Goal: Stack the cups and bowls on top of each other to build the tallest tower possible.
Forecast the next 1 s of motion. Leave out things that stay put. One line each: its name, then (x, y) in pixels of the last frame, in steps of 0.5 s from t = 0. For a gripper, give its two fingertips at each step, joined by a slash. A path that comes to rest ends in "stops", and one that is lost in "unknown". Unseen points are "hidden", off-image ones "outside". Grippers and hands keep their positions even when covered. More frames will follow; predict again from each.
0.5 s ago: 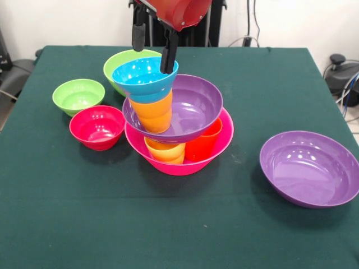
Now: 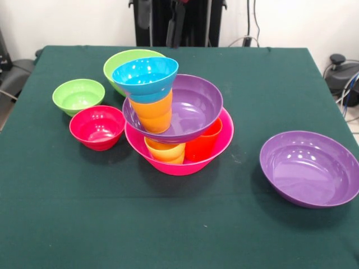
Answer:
gripper: (168, 48)/(146, 31) (169, 20)/(147, 6) (168, 12)/outside

